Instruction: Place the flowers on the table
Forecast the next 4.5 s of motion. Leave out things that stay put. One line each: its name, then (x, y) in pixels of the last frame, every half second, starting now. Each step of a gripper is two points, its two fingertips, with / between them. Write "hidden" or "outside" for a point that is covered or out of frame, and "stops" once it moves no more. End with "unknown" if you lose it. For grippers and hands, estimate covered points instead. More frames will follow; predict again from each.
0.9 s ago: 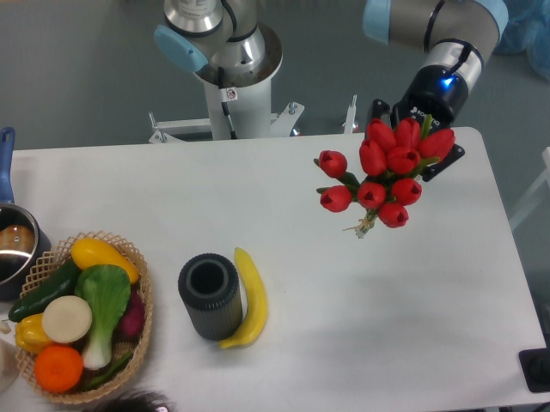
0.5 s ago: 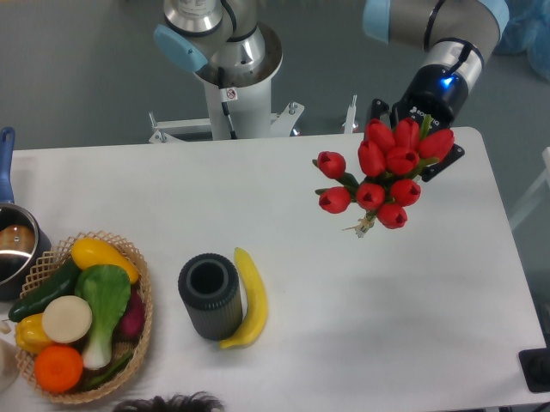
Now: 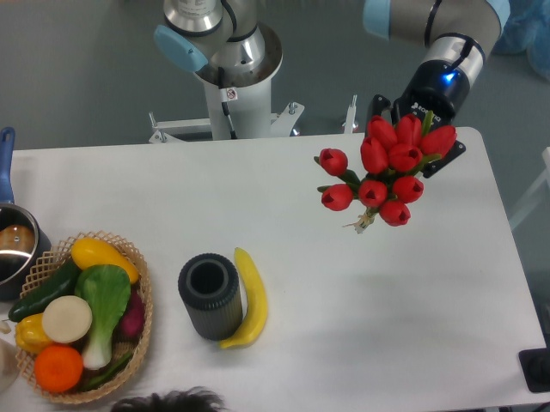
red tulip bouquet: (386, 173) (365, 201) (373, 226) (382, 250) (381, 275) (384, 289) stops
gripper: (400, 190)/(373, 174) (377, 206)/(350, 193) (398, 219)/(371, 211) (404, 243)/(380, 235) (401, 263)/(378, 254) (394, 280)/(373, 271) (424, 272)/(376, 252) (460, 245)/(407, 229) (520, 190)/(464, 174) (531, 158)/(476, 142)

